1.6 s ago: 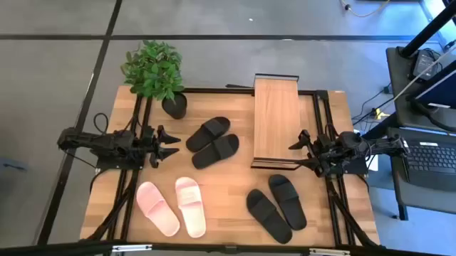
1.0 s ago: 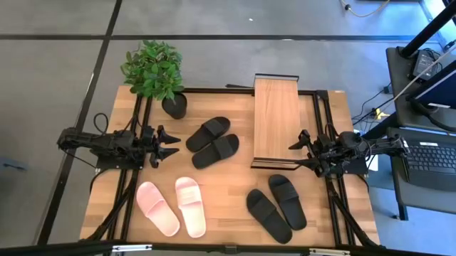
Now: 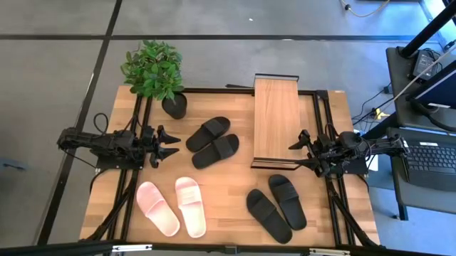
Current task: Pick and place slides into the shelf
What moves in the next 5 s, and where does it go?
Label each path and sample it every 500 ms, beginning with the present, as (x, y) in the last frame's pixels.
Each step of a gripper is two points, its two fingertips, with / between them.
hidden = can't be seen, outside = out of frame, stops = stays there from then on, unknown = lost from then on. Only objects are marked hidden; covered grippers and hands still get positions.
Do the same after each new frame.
robot's right gripper: (295, 161)/(289, 149) (293, 160)/(290, 145) (295, 159)/(289, 147) (298, 157)/(293, 144) (293, 159)/(288, 144) (281, 182)/(277, 166) (288, 205)/(286, 190) (288, 210)/(284, 196) (286, 211)/(284, 197) (288, 206)/(286, 192) (289, 200)/(288, 188)

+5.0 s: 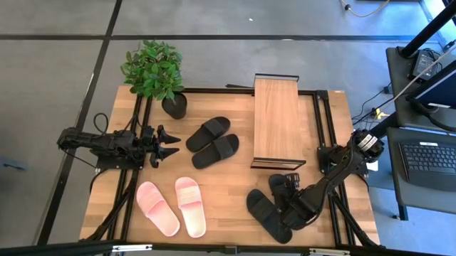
black slide sandal: (287, 202) (288, 202) (290, 207) (296, 218) (292, 208) (262, 154) (253, 108) (252, 112) (252, 116) stops
robot's left gripper: (181, 141)/(180, 150) (181, 141)/(180, 150) (181, 141)/(180, 150) (181, 141)/(180, 150) (181, 141)/(180, 150) (180, 140)/(178, 147) (178, 134)/(175, 139) (198, 127)/(198, 139) (223, 133)/(225, 144) (241, 137)/(241, 146) (246, 139)/(245, 148)
robot's right gripper: (289, 200)/(288, 188) (288, 197)/(288, 192) (290, 197)/(290, 197) (296, 204)/(296, 204) (287, 204)/(287, 204) (268, 125)/(268, 125) (264, 98)/(264, 98) (261, 106)/(261, 106) (261, 109)/(261, 109) (263, 111)/(263, 111) (262, 112)/(262, 112)

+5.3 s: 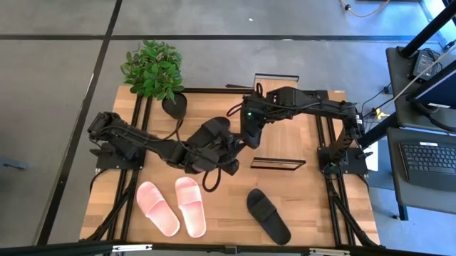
black slide sandal: (251, 122) (251, 123) (251, 125) (251, 126) (253, 124) (256, 122) (259, 120) (261, 128) (262, 143) (262, 146) (261, 140)
robot's left gripper: (247, 135)/(246, 144) (250, 139)/(248, 148) (249, 138)/(246, 146) (249, 141)/(248, 146) (248, 143)/(248, 145) (247, 139)/(246, 141) (248, 136)/(248, 138) (250, 139)/(249, 141) (245, 148)/(243, 151) (235, 134)/(234, 136) (235, 135)/(234, 137)
robot's right gripper: (259, 115)/(259, 115) (258, 116)/(258, 116) (258, 117)/(258, 117) (257, 117)/(257, 117) (257, 117)/(258, 116) (265, 107)/(267, 104) (276, 111)/(278, 108) (279, 129)/(282, 116) (290, 126)/(292, 112) (287, 116)/(293, 103) (282, 116)/(289, 104)

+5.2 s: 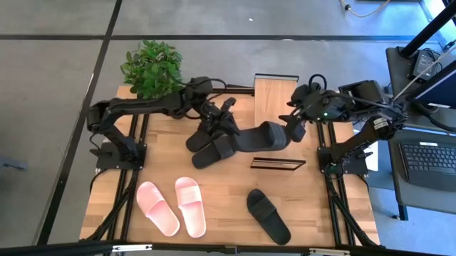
black slide sandal: (261, 138) (267, 142) (272, 144) (275, 145) (278, 143) (280, 143) (280, 144) (279, 143) (282, 145) stops
robot's left gripper: (240, 135)/(238, 136) (244, 138)/(243, 140) (251, 140)/(250, 141) (255, 141)/(253, 143) (260, 137)/(257, 141) (261, 135)/(258, 140) (263, 132)/(258, 139) (257, 131)/(252, 138) (260, 138)/(255, 146) (258, 139)/(254, 147) (237, 135)/(234, 143)

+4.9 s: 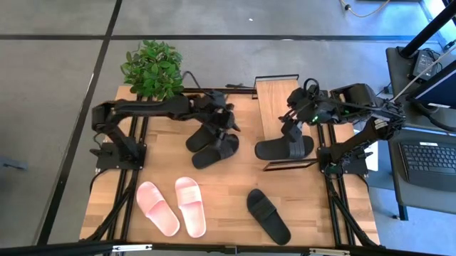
robot's left gripper: (240, 132)/(237, 141) (231, 145)/(228, 153) (205, 127)/(206, 135) (201, 134)/(202, 143) (202, 130)/(202, 139) (209, 139)/(206, 148) (211, 149)/(209, 159) (210, 152)/(208, 162) (204, 155)/(201, 164) (202, 160)/(199, 169) (202, 161)/(199, 170)
robot's right gripper: (281, 118)/(288, 107) (297, 100)/(305, 89) (284, 109)/(292, 97) (274, 109)/(280, 97) (274, 109)/(280, 97) (274, 109)/(280, 97) (274, 109)/(280, 97) (272, 138)/(271, 123) (263, 176)/(260, 162) (270, 215)/(265, 201) (269, 224)/(265, 212)

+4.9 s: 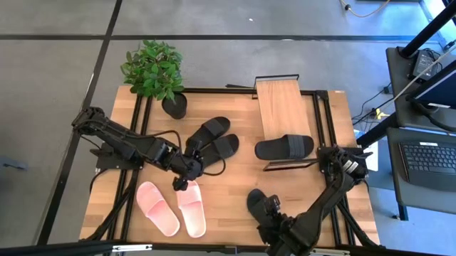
black slide sandal: (269, 216) (269, 213) (268, 213) (268, 213) (268, 213) (265, 211) (256, 193) (237, 152) (229, 134) (229, 131) (229, 128)
robot's left gripper: (202, 161)/(199, 170) (202, 161)/(199, 170) (203, 161)/(200, 170) (203, 161)/(200, 171) (203, 161)/(200, 171) (202, 164)/(200, 174) (207, 184)/(202, 193) (209, 169)/(206, 179) (227, 141)/(225, 151) (236, 133)/(234, 143) (236, 132)/(234, 142)
robot's right gripper: (270, 223)/(266, 210) (271, 216)/(267, 205) (266, 211)/(263, 200) (265, 211)/(262, 200) (264, 210)/(262, 202) (264, 204)/(264, 204) (248, 190)/(248, 190) (241, 139)/(241, 139) (242, 116)/(242, 116) (241, 112)/(241, 112) (239, 111)/(239, 111)

